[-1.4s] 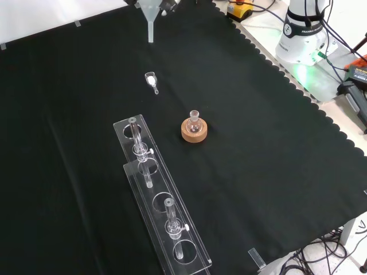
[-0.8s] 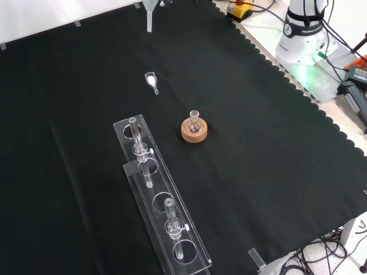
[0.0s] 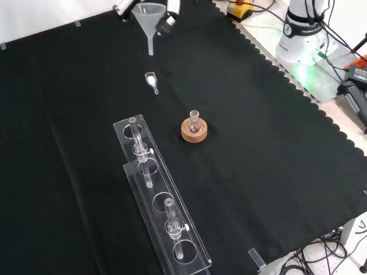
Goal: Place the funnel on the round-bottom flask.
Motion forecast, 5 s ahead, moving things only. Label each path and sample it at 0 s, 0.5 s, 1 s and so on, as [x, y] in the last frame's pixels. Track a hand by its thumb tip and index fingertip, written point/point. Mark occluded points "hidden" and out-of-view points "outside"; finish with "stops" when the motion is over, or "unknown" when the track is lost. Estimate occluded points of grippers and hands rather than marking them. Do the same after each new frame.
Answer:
translucent plastic funnel: [149, 22] [170, 40] [179, 55] [186, 68] [190, 80] [185, 84] [181, 86] [182, 89] [184, 93] [184, 93] [186, 95]
white five-fingered robot hand: [159, 29]/[135, 11] [181, 49]/[155, 36] [191, 64]/[164, 54] [197, 77]/[171, 71] [201, 90]/[175, 85] [196, 93]/[170, 89] [193, 94]/[167, 90] [193, 97]/[168, 93] [195, 101]/[171, 97] [195, 101]/[171, 97] [197, 104]/[173, 97]

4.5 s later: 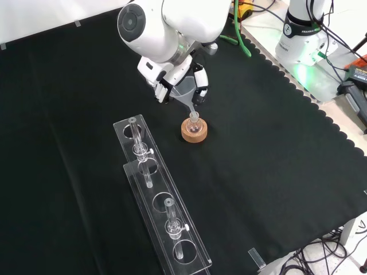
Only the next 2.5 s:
translucent plastic funnel: [184, 93] [186, 95] [193, 103] stops
white five-fingered robot hand: [195, 101]/[171, 97] [197, 104]/[173, 97] [205, 113]/[179, 104] [208, 108]/[174, 100] [202, 66]/[159, 69] [196, 25]/[143, 38]

